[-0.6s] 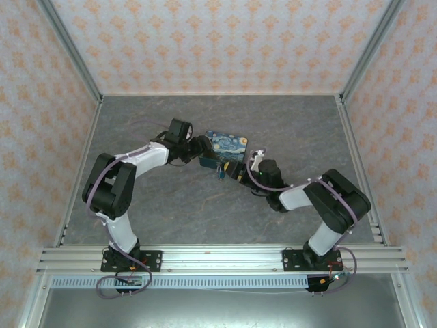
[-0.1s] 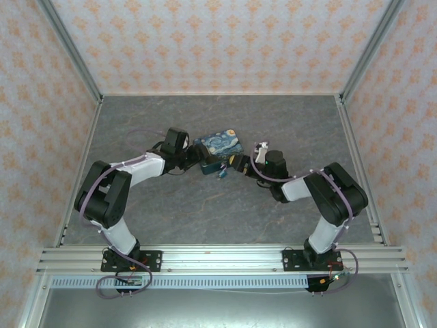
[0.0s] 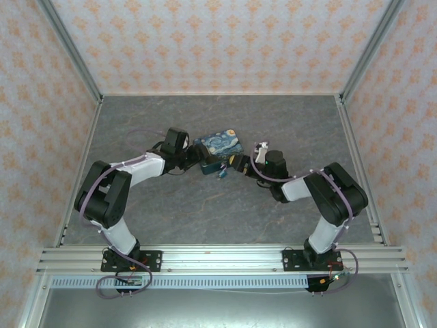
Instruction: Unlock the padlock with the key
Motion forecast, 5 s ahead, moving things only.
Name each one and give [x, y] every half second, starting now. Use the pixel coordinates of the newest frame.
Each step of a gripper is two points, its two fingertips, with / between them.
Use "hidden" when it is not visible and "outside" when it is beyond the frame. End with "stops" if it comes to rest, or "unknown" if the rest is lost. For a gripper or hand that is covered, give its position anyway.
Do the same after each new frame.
small teal padlock: [223, 172] [223, 172] [222, 173] [221, 173] [221, 173] [221, 173] [223, 173] [231, 172] [241, 172] [251, 193] [250, 212]
small silver key: [219, 177] [219, 177] [218, 177] [218, 177] [218, 177] [218, 177] [218, 176] [227, 175] [238, 174] [249, 197] [248, 218]
robot's left gripper: [196, 161]/[207, 155] [197, 162]/[207, 155] [198, 162]/[208, 155] [198, 162]/[207, 155] [197, 162]/[207, 154] [197, 162]/[207, 154] [197, 161]/[207, 154] [196, 162]/[206, 155] [186, 167]/[204, 157] [159, 154]/[181, 145] [139, 159]/[161, 147]
robot's right gripper: [231, 159]/[239, 161] [223, 171]/[230, 173] [219, 167]/[225, 168] [222, 170]/[225, 171] [222, 170]/[226, 171] [222, 168]/[224, 168] [224, 169]/[224, 169] [229, 164]/[229, 164] [241, 164]/[241, 164] [256, 187]/[256, 187] [252, 206]/[252, 206]

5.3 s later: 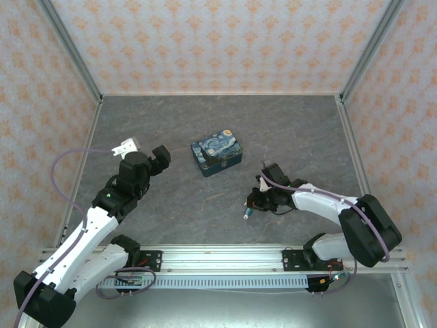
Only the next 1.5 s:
robot's left gripper: [138, 160]/[161, 148] [132, 160]/[157, 149] [116, 156]/[142, 148] [123, 158]/[147, 153]
robot's right gripper: [248, 205]/[249, 205] [258, 174]/[268, 176] [296, 156]/[321, 163] [299, 154]/[322, 160]

